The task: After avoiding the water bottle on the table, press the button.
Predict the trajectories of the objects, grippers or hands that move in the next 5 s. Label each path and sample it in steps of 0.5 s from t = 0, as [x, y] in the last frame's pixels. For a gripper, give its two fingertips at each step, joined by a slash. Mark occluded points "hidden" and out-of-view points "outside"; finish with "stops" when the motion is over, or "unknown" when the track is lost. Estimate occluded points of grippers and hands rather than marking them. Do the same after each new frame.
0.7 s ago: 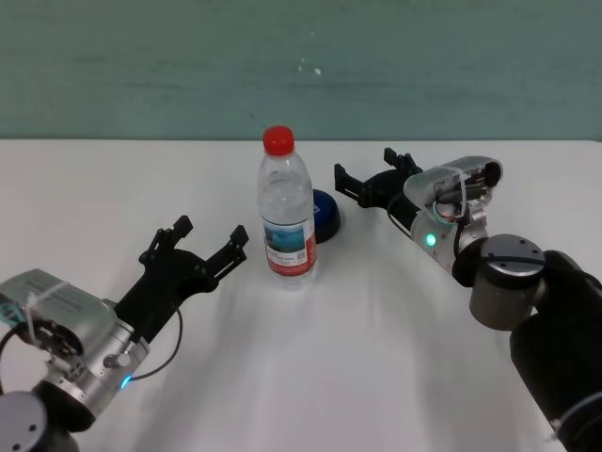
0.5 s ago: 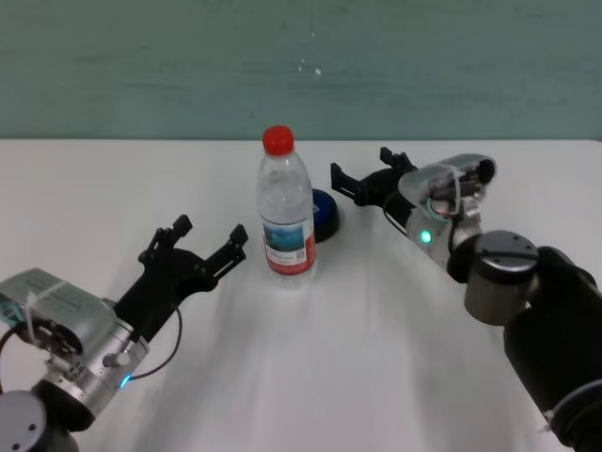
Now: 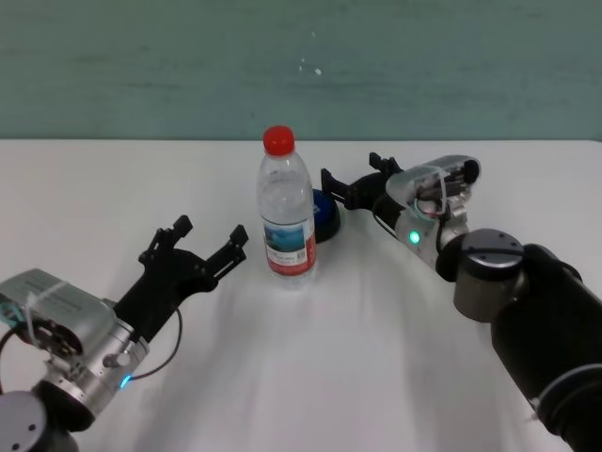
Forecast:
robot's right gripper: [318, 166]/[364, 151] [310, 173]/[355, 158] [308, 179]/[352, 164] [309, 183]/[353, 167] [310, 187]/[354, 171] [309, 189]/[353, 174] [311, 179]/[356, 164] [321, 165]/[368, 150] [339, 162]/[388, 148] [352, 167]/[403, 152] [361, 174]/[414, 159]

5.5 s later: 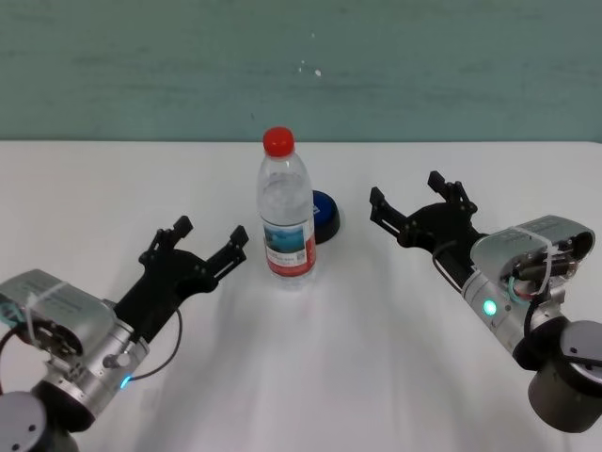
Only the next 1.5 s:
robot's right gripper: [370, 184]/[426, 169] [374, 198]/[430, 184] [365, 214]/[423, 199] [363, 219]/[420, 205]

